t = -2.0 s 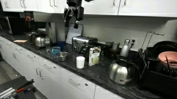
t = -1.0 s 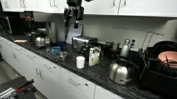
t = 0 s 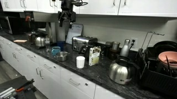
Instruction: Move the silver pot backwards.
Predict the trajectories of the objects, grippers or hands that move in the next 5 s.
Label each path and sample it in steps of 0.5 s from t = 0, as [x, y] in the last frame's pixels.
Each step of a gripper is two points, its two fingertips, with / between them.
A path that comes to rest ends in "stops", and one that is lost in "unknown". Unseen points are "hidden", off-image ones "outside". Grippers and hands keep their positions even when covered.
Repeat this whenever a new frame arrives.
gripper: [70, 28]/[62, 27] [71, 28]/[62, 27] [66, 29]/[57, 27] [64, 36]/[56, 35] [64, 36]/[56, 35] [62, 43]/[55, 41] [62, 51]/[55, 48] [62, 51]/[55, 49] [63, 54]/[57, 51] [67, 57]/[62, 54] [67, 58]/[63, 56]

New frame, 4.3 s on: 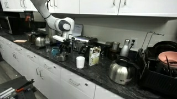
small silver pot: [61, 57] [61, 56] [61, 55] [61, 54] [64, 55] [67, 51] [65, 46] [63, 41] [62, 37] [62, 37] [61, 35]
gripper: [66, 57]/[61, 54] [67, 58]/[63, 55] [65, 57]/[64, 56] [65, 57]/[65, 56] [68, 57]/[67, 57] [70, 54]/[70, 54] [70, 47]/[70, 46] [69, 39]/[68, 39] [67, 39]/[67, 39] [67, 39]/[67, 39] [66, 37]/[66, 36]

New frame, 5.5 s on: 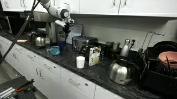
small silver pot: [62, 34] [62, 36] [62, 39] [62, 42] [62, 45] stops
gripper: [67, 36]/[66, 36] [67, 38]/[67, 37] [66, 40]/[66, 40] [66, 44]/[66, 44] [67, 46]/[66, 46] [68, 45]/[65, 43] [71, 41]/[66, 39] [71, 41]/[66, 39] [70, 41]/[66, 39] [69, 42]/[65, 39] [69, 42]/[65, 38]

